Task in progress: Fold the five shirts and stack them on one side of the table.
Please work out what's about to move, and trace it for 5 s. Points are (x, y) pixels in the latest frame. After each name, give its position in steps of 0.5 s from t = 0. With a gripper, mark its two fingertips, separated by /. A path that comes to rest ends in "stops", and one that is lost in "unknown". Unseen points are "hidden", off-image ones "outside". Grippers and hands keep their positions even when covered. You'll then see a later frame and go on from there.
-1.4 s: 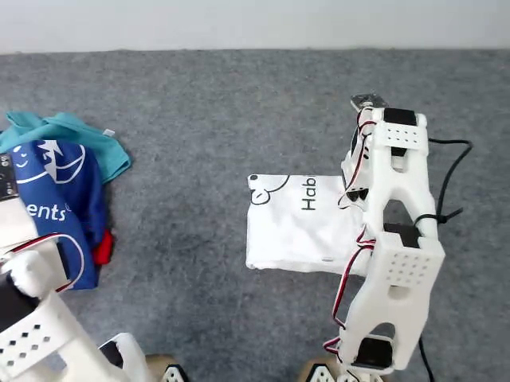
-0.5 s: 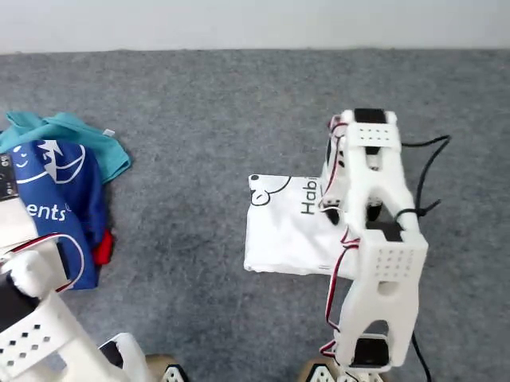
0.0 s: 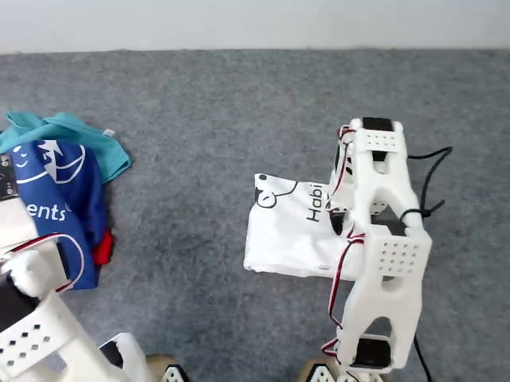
white printed shirt: (312, 230) (328, 221) (343, 212) (359, 204) (360, 205) (362, 206) (375, 208) (439, 213) (467, 218) (472, 223) (473, 225)
right gripper: (339, 233)/(375, 229) (349, 204)/(381, 203) (358, 174)/(388, 176) (368, 145)/(394, 150) (364, 167)/(397, 175) (360, 190)/(400, 200) (373, 200)/(404, 213) (446, 205)/(461, 213) (477, 209)/(490, 218) (480, 212)/(499, 226) (468, 213)/(496, 229)

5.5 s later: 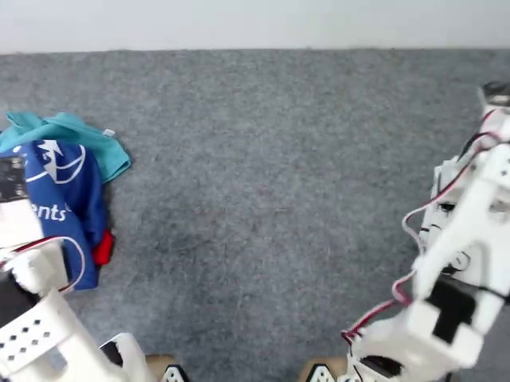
blue printed shirt: (48, 210) (48, 210) (48, 210) (50, 207) (53, 204) (74, 190) (164, 191) (218, 228) (214, 234) (210, 234) (202, 232)
left gripper: (48, 259)/(29, 259) (67, 265)/(39, 259) (87, 271)/(50, 259) (68, 241)/(39, 232) (39, 203)/(23, 200) (40, 124)/(30, 123) (138, 78)/(129, 75) (175, 166)/(167, 163) (123, 208)/(115, 206) (108, 213)/(101, 211) (88, 218)/(80, 217)
right gripper: (446, 213)/(486, 228) (422, 252)/(453, 262) (397, 290)/(421, 296) (392, 297)/(415, 302) (393, 296)/(415, 301) (392, 297)/(415, 302) (390, 299)/(413, 304) (368, 286)/(390, 286) (319, 258)/(341, 252) (288, 246)/(307, 238) (256, 255)/(274, 248)

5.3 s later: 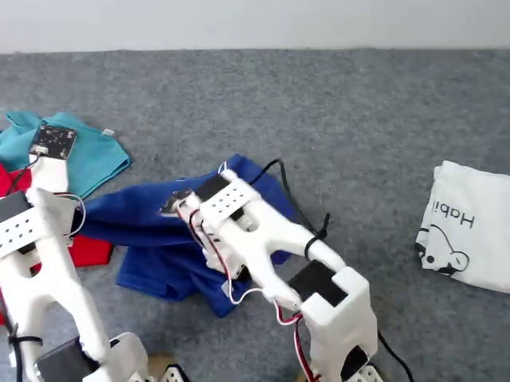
blue printed shirt: (196, 231) (196, 231) (195, 231) (193, 229) (215, 228) (241, 230) (257, 233) (257, 234) (257, 234) (256, 233) (256, 229)
left gripper: (76, 221)/(68, 220) (76, 221)/(68, 220) (76, 221)/(68, 220) (79, 219)/(71, 219) (123, 204)/(115, 202) (163, 226)/(150, 213) (188, 248)/(172, 227) (198, 256)/(182, 236) (206, 263)/(190, 244) (203, 248)/(191, 235) (192, 211)/(186, 206)
right gripper: (231, 275)/(247, 267) (255, 248)/(273, 240) (264, 257)/(282, 243) (275, 230)/(285, 224) (330, 183)/(338, 180) (368, 172)/(376, 169) (386, 172)/(394, 169) (386, 172)/(394, 169) (386, 172)/(394, 169) (386, 172)/(394, 169) (388, 168)/(396, 165)

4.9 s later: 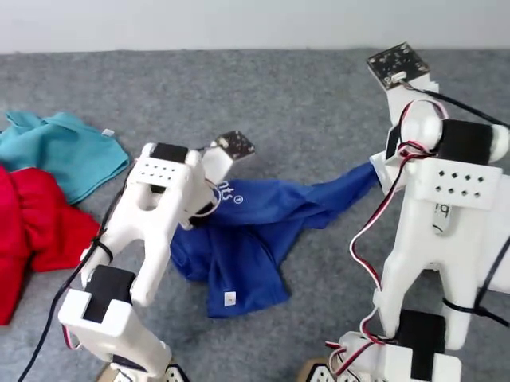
blue printed shirt: (256, 232) (257, 187) (259, 114) (257, 123) (279, 200) (277, 229) (272, 216) (267, 196) (258, 179) (257, 175) (262, 201)
left gripper: (196, 224)/(190, 220) (157, 131)/(149, 126) (87, 21)/(79, 17) (33, 19)/(25, 10) (45, 145)/(37, 134) (75, 179)/(67, 166) (116, 153)/(108, 144) (146, 122)/(139, 117) (146, 99)/(138, 94) (148, 102)/(140, 97) (148, 168)/(141, 164)
right gripper: (386, 173)/(394, 169) (410, 119)/(419, 116) (450, 33)/(461, 30) (475, 9)/(488, 6) (499, 126)/(507, 123) (498, 97)/(508, 89) (438, 71)/(448, 65) (379, 59)/(387, 56) (362, 56)/(371, 53) (362, 64)/(371, 61) (364, 105)/(372, 103)

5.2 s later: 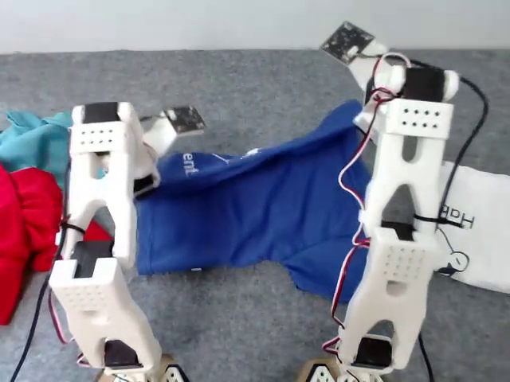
blue printed shirt: (265, 211) (263, 217) (261, 223) (261, 225) (261, 226) (261, 226) (262, 224) stops
left gripper: (148, 194)/(141, 191) (151, 221)/(144, 219) (153, 243)/(146, 241) (154, 253)/(144, 249) (155, 254)/(131, 239) (153, 220)/(125, 208) (158, 207)/(133, 201) (167, 202)/(145, 200) (179, 198)/(157, 195) (271, 236)/(253, 219) (307, 264)/(294, 245)
right gripper: (365, 122)/(373, 119) (366, 199)/(374, 197) (366, 259)/(376, 257) (365, 269)/(380, 267) (366, 263)/(398, 267) (369, 224)/(409, 240) (355, 199)/(393, 209) (348, 182)/(384, 187) (359, 171)/(395, 178) (430, 204)/(462, 219) (443, 263)/(470, 279)

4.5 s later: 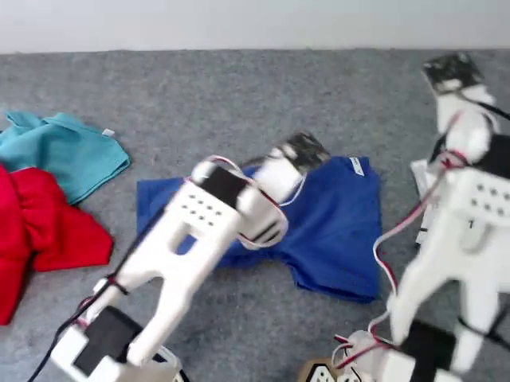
left gripper: (271, 236)/(253, 219) (307, 264)/(294, 245) (308, 265)/(296, 246) (309, 267)/(297, 247) (313, 273)/(302, 255) (318, 266)/(307, 250) (324, 265)/(315, 250) (330, 277)/(322, 263) (325, 272)/(317, 258) (321, 268)/(314, 256) (318, 269)/(311, 260)
right gripper: (430, 204)/(462, 219) (443, 263)/(470, 279) (443, 269)/(470, 285) (444, 275)/(470, 292) (444, 275)/(470, 292) (444, 275)/(470, 292) (444, 275)/(470, 292) (444, 275)/(470, 292) (444, 275)/(470, 292) (443, 276)/(469, 293) (440, 279)/(466, 296)

